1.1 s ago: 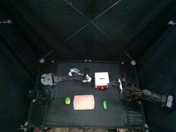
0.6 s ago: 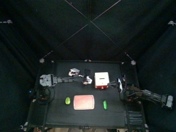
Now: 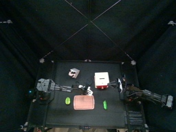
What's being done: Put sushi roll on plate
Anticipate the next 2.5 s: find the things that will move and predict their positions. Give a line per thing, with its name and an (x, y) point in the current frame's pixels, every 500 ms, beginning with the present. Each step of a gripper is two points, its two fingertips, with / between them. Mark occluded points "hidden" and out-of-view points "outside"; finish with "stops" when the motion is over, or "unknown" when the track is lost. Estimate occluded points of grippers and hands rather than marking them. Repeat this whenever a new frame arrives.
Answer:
robot's left gripper: (86, 90)/(91, 92) (84, 98)/(88, 100) (83, 101)/(88, 102) (82, 101)/(87, 103) (82, 102)/(88, 103) (82, 103)/(88, 105)

